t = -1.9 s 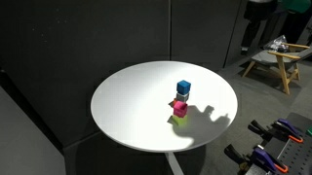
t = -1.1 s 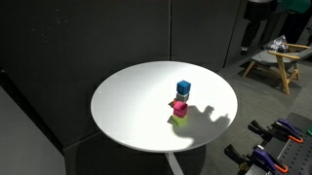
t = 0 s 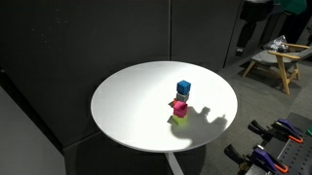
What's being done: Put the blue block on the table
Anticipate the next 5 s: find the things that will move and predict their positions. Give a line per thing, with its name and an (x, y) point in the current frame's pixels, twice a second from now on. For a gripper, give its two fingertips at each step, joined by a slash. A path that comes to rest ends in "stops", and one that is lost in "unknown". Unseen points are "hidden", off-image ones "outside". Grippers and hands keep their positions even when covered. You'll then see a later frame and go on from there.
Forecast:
gripper: (245, 46)/(239, 56) (227, 52)/(220, 59) (214, 60)/(206, 66) (204, 67)/(196, 73) (196, 70)/(188, 76) (195, 73)/(187, 80) (195, 77)/(188, 84) (194, 78)/(187, 85) stops

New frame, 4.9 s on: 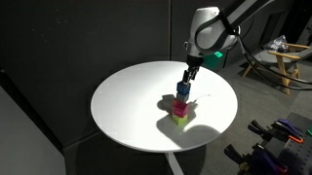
blue block: (183, 87) (183, 88) (184, 88) (183, 80) (183, 72) (194, 69) (204, 67) (211, 67) (219, 67) stops
gripper: (193, 80)/(186, 86) (190, 80)/(183, 87) (187, 84)/(183, 88) (184, 79)/(180, 83) (185, 68)/(181, 71) (196, 62)/(191, 65) (209, 64)/(203, 68) (219, 64)/(214, 67) (223, 65)/(217, 68) stops

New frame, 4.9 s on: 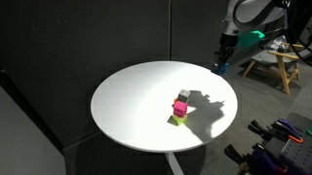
blue block: (220, 69) (220, 69) (221, 72) (221, 78) (221, 88) (222, 94) (221, 98) stops
gripper: (223, 66)/(217, 69) (223, 67)/(217, 70) (224, 70)/(218, 73) (224, 76)/(219, 79) (224, 86)/(219, 89) (225, 92)/(220, 95) (226, 91)/(219, 96) (227, 88)/(218, 93) (231, 82)/(221, 88) (233, 74)/(223, 79) (225, 67)/(215, 73)

